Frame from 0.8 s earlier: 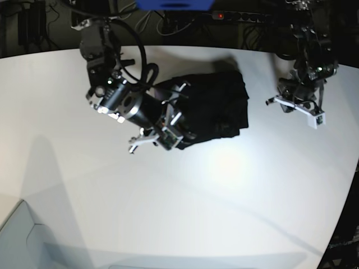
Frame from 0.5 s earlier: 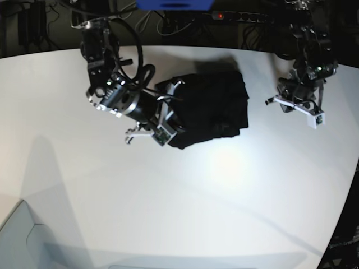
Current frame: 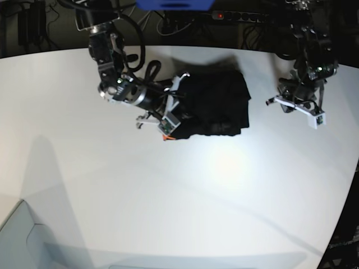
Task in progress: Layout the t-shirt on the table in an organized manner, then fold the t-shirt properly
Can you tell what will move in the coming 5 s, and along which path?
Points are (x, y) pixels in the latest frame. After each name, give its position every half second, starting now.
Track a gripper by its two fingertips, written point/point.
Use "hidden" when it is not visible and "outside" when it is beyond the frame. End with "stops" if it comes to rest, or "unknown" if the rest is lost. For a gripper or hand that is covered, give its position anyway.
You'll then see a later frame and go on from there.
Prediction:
black t-shirt with print: (203, 105) (203, 105) (203, 105) (203, 105) (197, 107) (180, 107) (160, 109) (139, 110) (135, 112) (136, 116) (136, 117)
robot's left gripper: (288, 111)/(284, 113) (286, 112)/(282, 114) (280, 114)/(259, 124) (251, 109)/(232, 118) (245, 114)/(227, 123) (216, 128)/(212, 128) (174, 147)/(172, 143) (135, 140)/(135, 135) (129, 145)/(130, 140) (118, 163)/(122, 147) (189, 221)/(184, 211)
robot's right gripper: (190, 115)/(190, 115) (191, 123)/(190, 123) (186, 131)/(172, 145) (169, 135)/(154, 147) (154, 137)/(138, 148) (104, 151)/(86, 158) (55, 145)/(38, 147) (32, 121)/(16, 121) (30, 115)/(14, 114) (32, 114)/(16, 113) (38, 108)/(26, 107)

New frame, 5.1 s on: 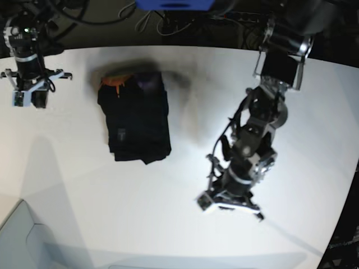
robot's left gripper: (218, 209)/(217, 207) (304, 131)/(303, 131) (332, 77)/(332, 77) (326, 69)/(325, 68) (327, 69)/(326, 68) (327, 69)/(326, 69) (324, 68)/(324, 68) (324, 67)/(324, 66) (324, 67)/(324, 67) (306, 53)/(306, 53) (259, 29)/(259, 29)
robot's right gripper: (44, 107)/(40, 107) (119, 112)/(118, 112) (142, 94)/(141, 94) (134, 99)/(133, 99) (110, 114)/(109, 114) (88, 121)/(88, 121) (86, 96)/(86, 96) (100, 90)/(99, 90) (110, 88)/(109, 88) (50, 89)/(49, 89) (27, 37)/(27, 37)

